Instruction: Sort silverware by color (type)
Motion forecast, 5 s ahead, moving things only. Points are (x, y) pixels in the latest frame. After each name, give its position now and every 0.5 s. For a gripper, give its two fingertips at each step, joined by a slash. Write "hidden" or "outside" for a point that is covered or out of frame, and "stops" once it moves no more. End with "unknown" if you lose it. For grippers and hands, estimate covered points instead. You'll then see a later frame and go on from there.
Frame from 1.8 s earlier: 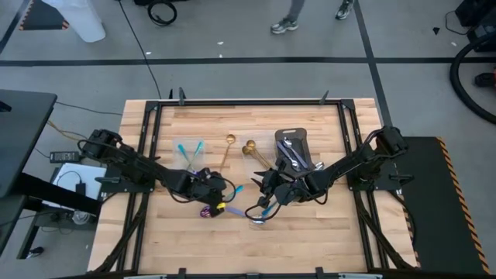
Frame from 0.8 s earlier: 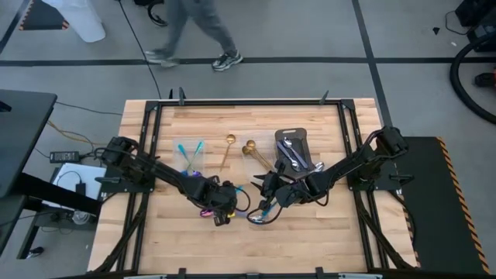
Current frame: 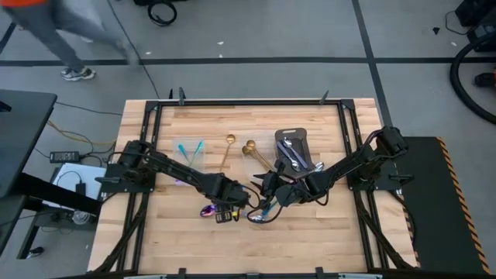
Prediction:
iridescent purple spoon: (222, 201) (222, 201) (221, 198) (220, 198) (216, 196) (211, 185) (207, 172) (202, 164) (197, 161) stops
robot's left gripper: (223, 197)/(224, 205) (219, 197)/(220, 205) (218, 199)/(218, 202) (217, 200)/(217, 201) (213, 198)/(213, 199) (208, 190)/(208, 191) (207, 172)/(207, 173) (197, 162)/(197, 162) (190, 157)/(190, 157) (185, 162)/(186, 163) (185, 165)/(186, 166)

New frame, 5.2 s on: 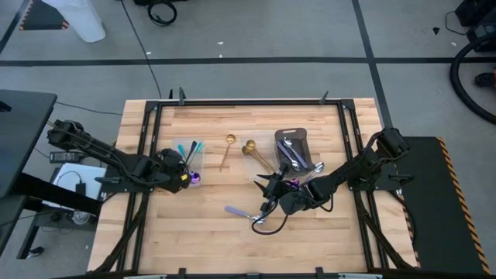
iridescent purple spoon: (280, 198) (280, 198) (280, 198) (280, 198) (280, 198) (280, 199) (283, 200) (284, 203) (283, 202) (274, 193) (251, 174)
robot's left gripper: (185, 165)/(187, 166) (183, 164)/(187, 167) (195, 163)/(198, 169) (200, 164)/(203, 171) (212, 168)/(214, 175) (217, 173)/(219, 180) (217, 174)/(219, 181) (217, 177)/(218, 184) (218, 177)/(219, 184) (218, 176)/(221, 183) (231, 165)/(234, 177)
robot's right gripper: (254, 181)/(257, 175) (254, 181)/(257, 175) (253, 184)/(256, 178) (252, 196)/(253, 189) (258, 196)/(260, 189) (272, 203)/(272, 196) (283, 201)/(282, 193) (288, 209)/(288, 208) (288, 208)/(288, 208) (274, 187)/(274, 186) (251, 174)/(251, 173)

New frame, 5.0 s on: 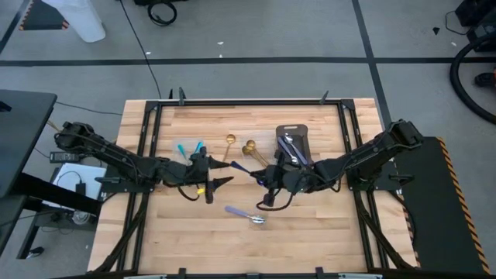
iridescent purple spoon: (251, 174) (252, 164) (255, 159) (254, 158) (245, 157) (215, 162) (193, 164) (179, 162) stops
robot's left gripper: (231, 165)/(234, 177) (241, 153)/(245, 165) (252, 148)/(256, 158) (255, 150)/(255, 150) (251, 154)/(251, 154) (227, 163)/(228, 163) (207, 160)/(207, 160) (190, 153)/(191, 153) (190, 151)/(190, 152) (191, 153)/(192, 154) (189, 158)/(190, 159)
robot's right gripper: (251, 174)/(251, 173) (252, 163)/(252, 162) (256, 157)/(257, 156) (255, 158)/(256, 157) (252, 170)/(255, 164) (255, 178)/(257, 172) stops

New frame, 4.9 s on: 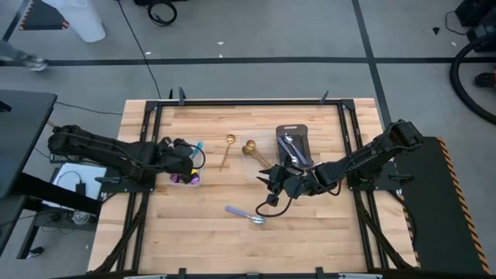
robot's left gripper: (189, 157)/(189, 158) (189, 160)/(190, 161) (186, 156)/(189, 159) (191, 159)/(195, 164) (213, 168)/(214, 174) (223, 176)/(224, 183) (220, 174)/(221, 181) (212, 170)/(213, 176) stops
robot's right gripper: (257, 177)/(259, 172) (257, 177)/(259, 172) (257, 177)/(259, 172) (257, 177)/(259, 172) (257, 177)/(259, 172) (255, 187)/(257, 182) (253, 195)/(254, 190) (238, 213)/(238, 207) (238, 217)/(238, 207) (240, 217)/(240, 208) (244, 218)/(245, 209)

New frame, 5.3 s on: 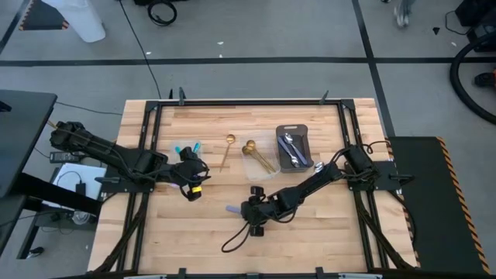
silver spoon with lavender handle: (246, 213) (249, 212) (252, 203) (258, 188) (273, 170) (286, 154) (291, 149) stops
robot's right gripper: (246, 218)/(246, 210) (248, 214)/(248, 212) (251, 206)/(251, 203) (257, 191)/(258, 188) (273, 170)/(275, 168) (289, 151)/(291, 149) (294, 145)/(296, 143) (292, 146)/(296, 142) (290, 165)/(293, 158) (297, 190)/(297, 183) (305, 195)/(306, 188)

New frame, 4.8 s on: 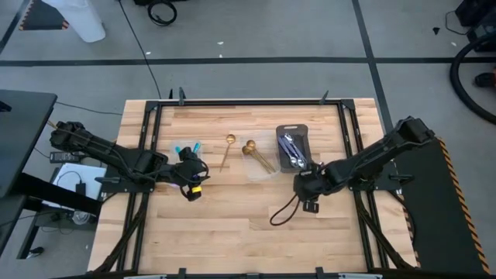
robot's left gripper: (208, 171)/(210, 177) (209, 171)/(211, 177) (209, 171)/(211, 177) (210, 171)/(211, 177) (210, 171)/(211, 177) (210, 171)/(211, 177) (210, 171)/(212, 177) (210, 171)/(212, 177) (211, 170)/(212, 177) (215, 170)/(216, 176) (228, 184)/(229, 191)
robot's right gripper: (302, 195)/(303, 188) (307, 194)/(308, 188) (313, 192)/(313, 186) (313, 192)/(313, 186) (306, 192)/(305, 186) (307, 188)/(303, 183) (305, 189)/(301, 185) (301, 192)/(300, 190) (288, 195)/(287, 194) (281, 196)/(281, 196) (277, 197)/(277, 197)

